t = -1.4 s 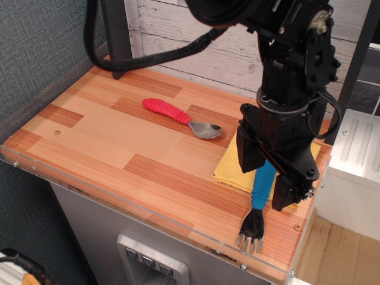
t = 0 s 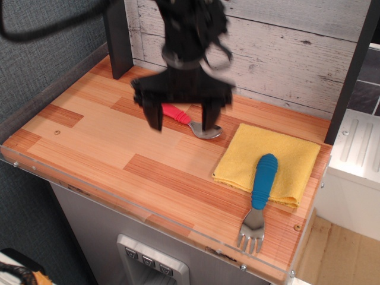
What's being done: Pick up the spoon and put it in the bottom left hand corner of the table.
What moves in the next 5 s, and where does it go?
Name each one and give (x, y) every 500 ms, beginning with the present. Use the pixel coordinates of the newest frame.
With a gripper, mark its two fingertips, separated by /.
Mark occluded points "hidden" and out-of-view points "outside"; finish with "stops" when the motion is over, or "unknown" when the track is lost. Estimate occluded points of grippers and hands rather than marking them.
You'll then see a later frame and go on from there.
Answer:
red-handled spoon: (183, 119) (183, 119) (183, 119) (183, 119) (182, 119) (177, 120) (163, 110) (142, 103) (120, 112) (98, 123) (81, 127)
black robot gripper: (157, 130)/(207, 130) (145, 123)/(187, 108) (143, 119)/(178, 100) (153, 124)/(184, 106) (161, 128)/(184, 113) (163, 125)/(179, 115) (151, 114)/(169, 108) (135, 103)/(155, 103) (117, 109)/(135, 112) (98, 119)/(115, 125) (80, 122)/(97, 129)

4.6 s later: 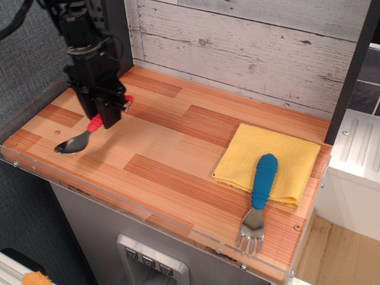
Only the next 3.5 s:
red-handled spoon: (94, 125) (80, 129) (79, 136) stops
black robot gripper: (94, 121)/(110, 127) (80, 123)/(96, 130) (78, 131)/(94, 138) (75, 133)/(95, 140) (71, 121)/(100, 132) (70, 94)/(105, 106) (76, 74)/(114, 87) (82, 61)/(121, 75)

